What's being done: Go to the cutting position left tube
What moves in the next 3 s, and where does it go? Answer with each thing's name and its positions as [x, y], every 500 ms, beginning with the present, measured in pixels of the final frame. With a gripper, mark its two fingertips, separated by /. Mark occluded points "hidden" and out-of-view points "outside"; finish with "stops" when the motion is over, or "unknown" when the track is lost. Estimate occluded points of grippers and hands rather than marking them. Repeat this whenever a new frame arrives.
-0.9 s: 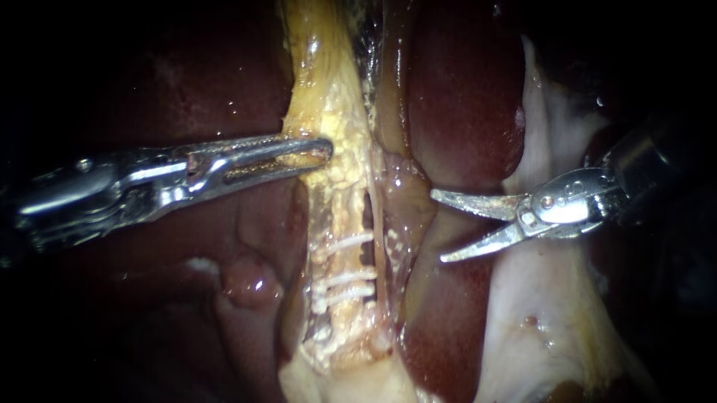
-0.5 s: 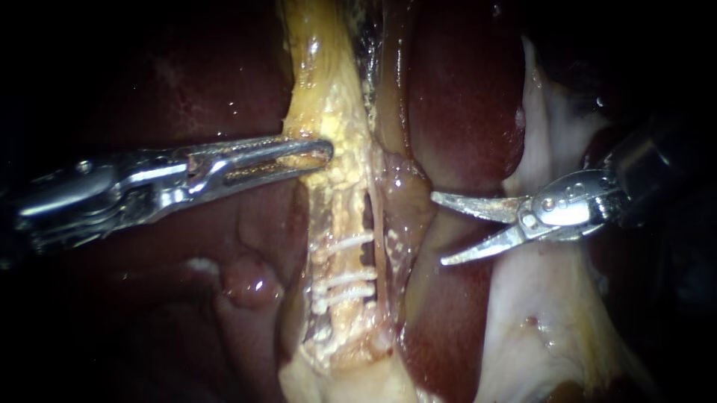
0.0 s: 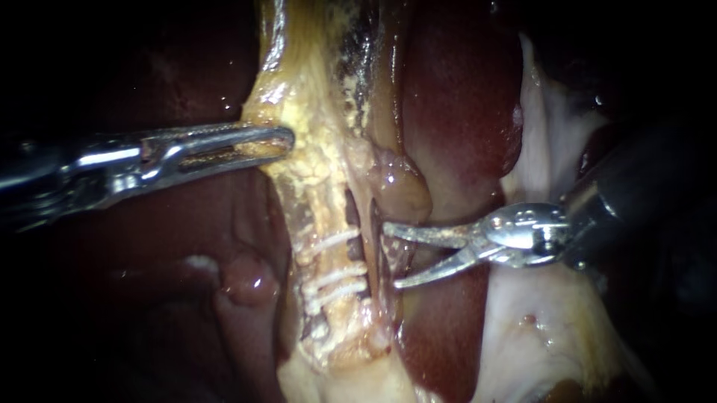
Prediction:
yellow tissue with clipped tube: [322, 171] [307, 169] stops
left gripper: [292, 134]/[288, 151] [267, 132]/[262, 150] [267, 133]/[263, 151] [267, 134]/[263, 151] [267, 134]/[263, 152] [267, 125]/[263, 143] [275, 122]/[272, 141]
right gripper: [384, 228]/[394, 284] [346, 241]/[355, 289] [341, 246]/[342, 293] [336, 251]/[329, 296] [332, 256]/[316, 300] [319, 265]/[302, 310] [306, 275]/[286, 316]

